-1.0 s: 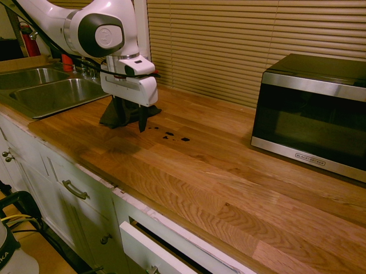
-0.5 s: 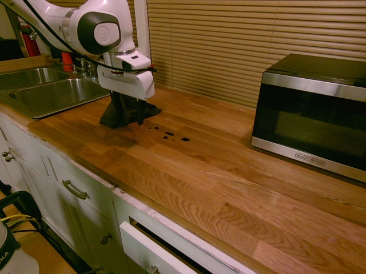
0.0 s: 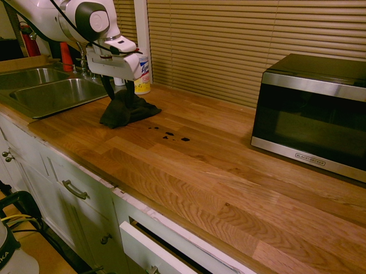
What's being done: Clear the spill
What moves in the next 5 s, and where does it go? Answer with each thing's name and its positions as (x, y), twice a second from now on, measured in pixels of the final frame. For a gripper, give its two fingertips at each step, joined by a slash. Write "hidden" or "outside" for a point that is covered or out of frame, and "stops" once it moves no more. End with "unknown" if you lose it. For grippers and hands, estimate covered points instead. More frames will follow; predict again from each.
dark cloth: (128, 110) (128, 110) (128, 110) (128, 110) (128, 110) (128, 110) (134, 111) (142, 115) (159, 121) (172, 125) (173, 125)
gripper: (131, 102)/(114, 97) (123, 93)/(107, 90) (128, 97)/(114, 94) (131, 102)/(118, 99) (130, 102)/(120, 100) (130, 101)/(125, 100) (142, 102)/(140, 101) (153, 108)/(151, 107) (171, 116)/(169, 114) (186, 121)/(184, 120) (183, 117)/(181, 116)

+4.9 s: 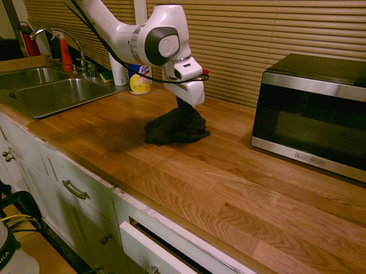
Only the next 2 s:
dark cloth: (177, 126) (164, 122) (147, 119) (135, 114) (126, 109)
gripper: (187, 120)/(185, 118) (165, 111)/(163, 110) (144, 108)/(141, 107) (131, 103)/(129, 102) (124, 97)/(122, 96)

